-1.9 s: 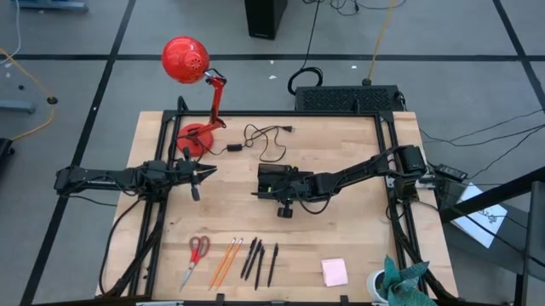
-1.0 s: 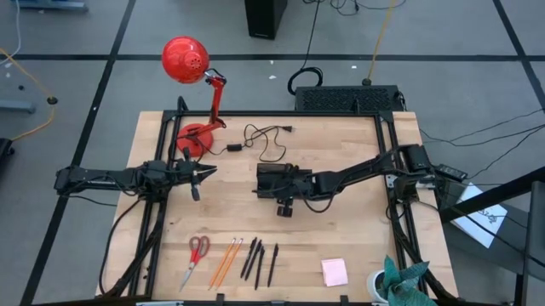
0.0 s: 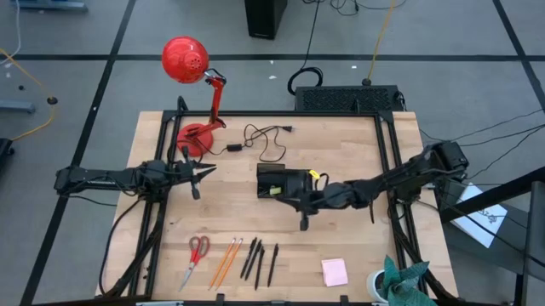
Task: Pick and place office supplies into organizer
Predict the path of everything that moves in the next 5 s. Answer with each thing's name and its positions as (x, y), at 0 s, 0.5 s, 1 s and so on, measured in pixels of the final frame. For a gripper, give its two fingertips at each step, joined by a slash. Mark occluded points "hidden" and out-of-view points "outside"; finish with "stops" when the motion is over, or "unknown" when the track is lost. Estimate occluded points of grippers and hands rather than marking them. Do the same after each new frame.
robot's left gripper: (217, 166)/(217, 168) (218, 175)/(218, 177) (219, 192)/(219, 194) (229, 191)/(229, 194) (232, 189)/(231, 192) (214, 193)/(214, 196) (198, 232)/(197, 234) (193, 239)/(193, 242) (195, 236)/(195, 245) (195, 232)/(195, 241) (199, 237)/(197, 246)
robot's right gripper: (277, 197)/(277, 197) (279, 181)/(279, 181) (282, 187)/(282, 187) (315, 171)/(315, 171) (327, 166)/(327, 166) (331, 168)/(331, 168) (332, 171)/(332, 171) (333, 175)/(333, 175) stops

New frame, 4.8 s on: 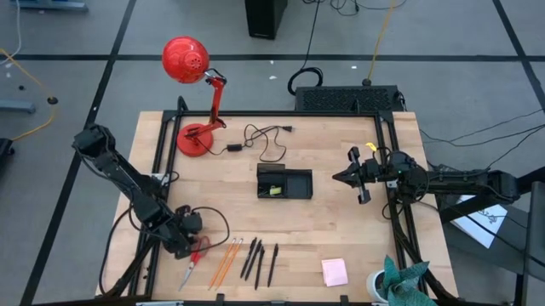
red-handled scissors: (196, 258) (202, 257) (208, 258) (209, 254) (218, 236) (243, 202) (277, 214) (290, 223) stops
robot's left gripper: (197, 235)/(197, 244) (202, 235)/(200, 245) (204, 241)/(204, 242) (206, 239)/(206, 240) (215, 219)/(215, 219) (237, 182)/(237, 182) (258, 152)/(258, 153) (258, 166)/(258, 166) (245, 185)/(245, 185) (235, 202)/(235, 202) (231, 203)/(231, 203)

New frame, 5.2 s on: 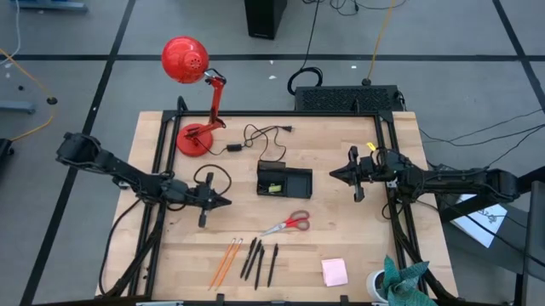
robot's left gripper: (232, 204)/(232, 204) (234, 211)/(234, 211) (229, 237)/(229, 237) (225, 246)/(225, 246) (234, 241)/(235, 243) (230, 242)/(235, 249) (229, 243)/(234, 250) (225, 241)/(230, 249) (229, 245)/(231, 250) (231, 244)/(232, 246) (239, 239)/(239, 239)

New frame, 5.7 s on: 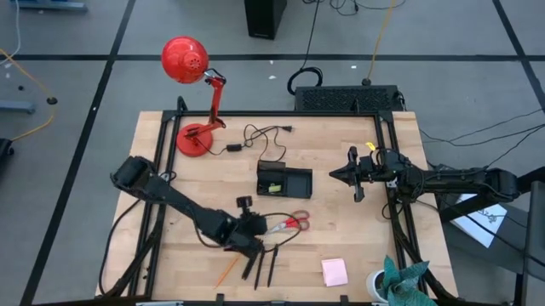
orange pencil: hidden hidden (280, 172) (281, 159) (280, 162) (279, 166) stops
robot's left gripper: (264, 218)/(264, 219) (286, 194)/(286, 195) (295, 172)/(295, 173) (294, 159)/(294, 160) (285, 157)/(285, 158) (286, 164)/(286, 164) (286, 162)/(286, 168) (285, 157)/(284, 166) (248, 199)/(249, 209) (236, 246)/(239, 254) (241, 243)/(244, 248)

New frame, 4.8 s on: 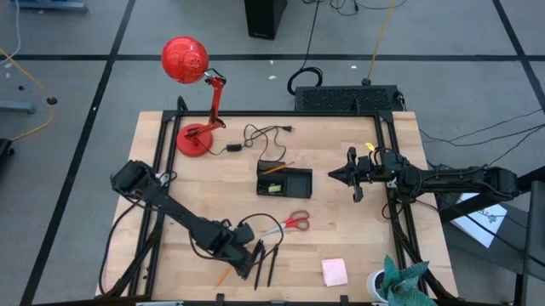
orange pencil: (232, 265) (232, 265) (232, 265) hidden hidden hidden hidden hidden hidden hidden (272, 162)
robot's left gripper: (242, 246)/(245, 251) (238, 244)/(243, 253) (236, 244)/(242, 255) (232, 244)/(234, 251) (235, 247)/(235, 248) (237, 246)/(237, 246) (256, 237)/(256, 237) (279, 216)/(279, 217) (287, 179)/(287, 180) (281, 152)/(281, 153) (277, 154)/(277, 155)

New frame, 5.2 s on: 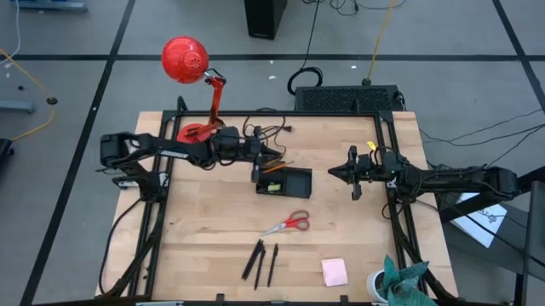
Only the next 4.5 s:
black pen: (251, 258) (251, 258) (251, 258) (251, 258) (251, 258) (251, 258) (251, 258) (250, 258) (243, 254) (232, 251)
black pen: (254, 260) (254, 260) (254, 260) (254, 260) (254, 260) (254, 260) (254, 260) (253, 259) (245, 256) (234, 252)
robot's left gripper: (282, 156)/(282, 157) (284, 162)/(284, 162) (282, 164)/(282, 165) (284, 160)/(283, 169) (269, 189)/(268, 197) (254, 238)/(254, 243) (260, 267)/(259, 272) (254, 270)/(253, 274) (240, 263)/(240, 268) (227, 256)/(226, 261)

